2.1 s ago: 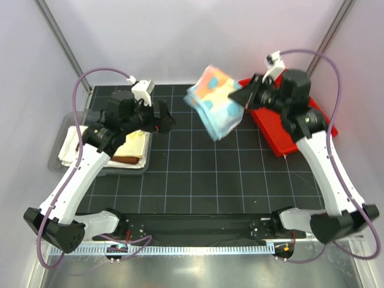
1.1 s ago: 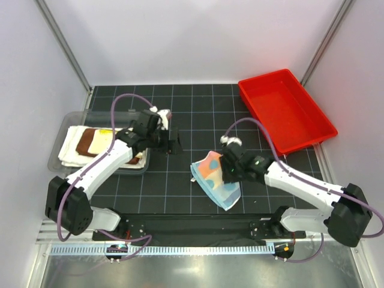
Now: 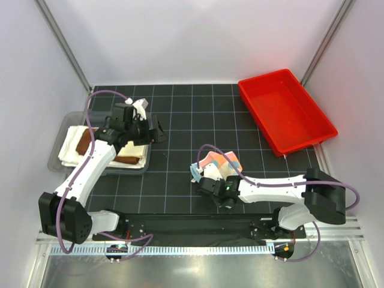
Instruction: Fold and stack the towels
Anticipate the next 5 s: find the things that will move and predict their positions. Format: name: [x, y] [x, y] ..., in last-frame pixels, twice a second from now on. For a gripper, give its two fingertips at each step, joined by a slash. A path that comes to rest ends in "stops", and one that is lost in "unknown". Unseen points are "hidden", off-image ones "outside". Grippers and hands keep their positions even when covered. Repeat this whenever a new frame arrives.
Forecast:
robot's left gripper: [153, 141]/[167, 138] [153, 142]/[168, 141] [154, 142]/[169, 140] [154, 142]/[169, 140] [156, 140]/[170, 139] [176, 128]/[184, 134] [200, 128]/[203, 138] [205, 140]/[204, 150] [210, 147]/[208, 156] [205, 149]/[204, 154] [200, 152]/[200, 152]
robot's right gripper: [220, 198]/[222, 197] [217, 195]/[219, 194] [221, 201]/[225, 199] [222, 205]/[226, 202] [225, 202]/[225, 202] [232, 165]/[232, 165] [236, 163]/[237, 163] [233, 159]/[233, 159] [232, 160]/[232, 160] [234, 160]/[235, 160] [235, 162]/[235, 162]

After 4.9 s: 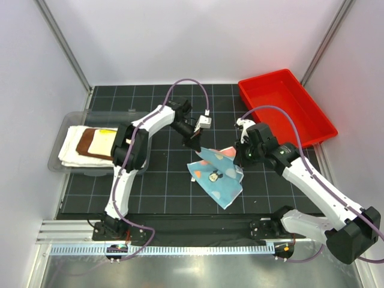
blue and orange polka-dot towel: [218, 175] [218, 162] [215, 143] [215, 152] [199, 142] [201, 140] [201, 147] [200, 153] [200, 155] stops
robot's left gripper: [201, 152]/[201, 152] [194, 127]/[194, 127] [199, 130]/[199, 130] [184, 112]/[184, 112] [176, 94]/[176, 94] [179, 91]/[179, 91] [178, 116]/[178, 116] [176, 139]/[176, 139] [176, 155]/[176, 155] [175, 160]/[175, 160] [175, 164]/[176, 165]
robot's right gripper: [235, 162]/[235, 162] [236, 132]/[236, 132] [253, 133]/[253, 132] [244, 108]/[244, 108] [221, 98]/[221, 98] [218, 95]/[218, 95] [222, 120]/[222, 120] [221, 145]/[221, 145] [223, 158]/[223, 158] [222, 165]/[222, 165] [223, 171]/[223, 171]

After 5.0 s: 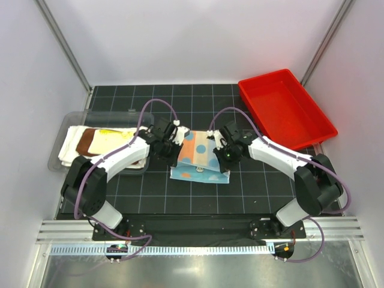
robot's left gripper: [175, 164]/[176, 165] [167, 164]/[170, 165] [178, 169]/[181, 170] [173, 176]/[176, 177] [174, 177]/[178, 177] [176, 178]/[176, 178] [176, 178]/[176, 178] [176, 179]/[176, 179] [180, 151]/[184, 152] [177, 143]/[180, 144] [176, 137]/[181, 139]
robot's right gripper: [223, 171]/[223, 171] [224, 179]/[228, 177] [225, 178]/[228, 178] [229, 176]/[235, 177] [232, 184]/[238, 186] [232, 183]/[234, 184] [230, 182]/[235, 184] [234, 184]/[234, 185] [234, 163]/[235, 163] [228, 142]/[229, 142] [227, 137]/[230, 136]

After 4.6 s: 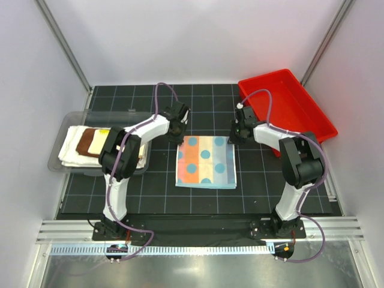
blue and orange polka-dot towel: [206, 162] [206, 162] [206, 161] [206, 161] [206, 161] [206, 161] [206, 161] [206, 158] [207, 154] [208, 155] [208, 159]
robot's left gripper: [176, 143]/[180, 144] [176, 136]/[182, 137] [178, 136]/[182, 139] [179, 136]/[182, 140] [180, 135]/[183, 139] [179, 134]/[183, 137] [181, 136]/[183, 139] [181, 137]/[181, 137] [179, 129]/[179, 129] [180, 138]/[180, 138] [179, 145]/[179, 145]
robot's right gripper: [229, 143]/[229, 143] [225, 137]/[230, 136] [229, 136]/[235, 134] [229, 139]/[233, 137] [231, 138]/[232, 137] [231, 138]/[231, 138] [231, 137]/[231, 137] [232, 135]/[232, 135] [234, 126]/[234, 126] [237, 132]/[237, 132] [238, 138]/[238, 138]

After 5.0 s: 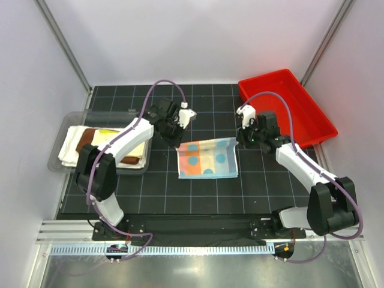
blue and orange polka-dot towel: [208, 159] [208, 161] [208, 163] [208, 164] [208, 165] [207, 165] [207, 165] [207, 165] [207, 165] [207, 165] [204, 166]
robot's left gripper: [179, 146]/[179, 146] [179, 159]/[179, 159] [179, 163]/[179, 163] [180, 167]/[180, 167] [179, 172]/[181, 173] [184, 168]/[188, 170] [182, 170]/[186, 172] [172, 168]/[181, 168] [172, 167]/[182, 166] [179, 164]/[184, 162] [183, 164]/[183, 164]
robot's right gripper: [238, 139]/[238, 139] [238, 152]/[238, 152] [238, 155]/[238, 155] [238, 162]/[239, 162] [238, 165]/[243, 164] [228, 167]/[231, 167] [229, 168]/[232, 168] [232, 168]/[235, 168] [231, 167]/[234, 168] [232, 168]/[235, 168] [223, 159]/[240, 162]

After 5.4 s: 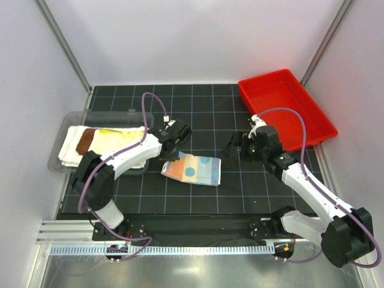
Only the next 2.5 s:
blue and orange polka-dot towel: [193, 169] [174, 163] [147, 148] [127, 138] [122, 140] [118, 142]
robot's left gripper: [169, 159]/[169, 159] [154, 147]/[154, 147] [120, 132]/[120, 132] [100, 127]/[100, 127] [90, 133]/[99, 132] [112, 120]/[132, 119]

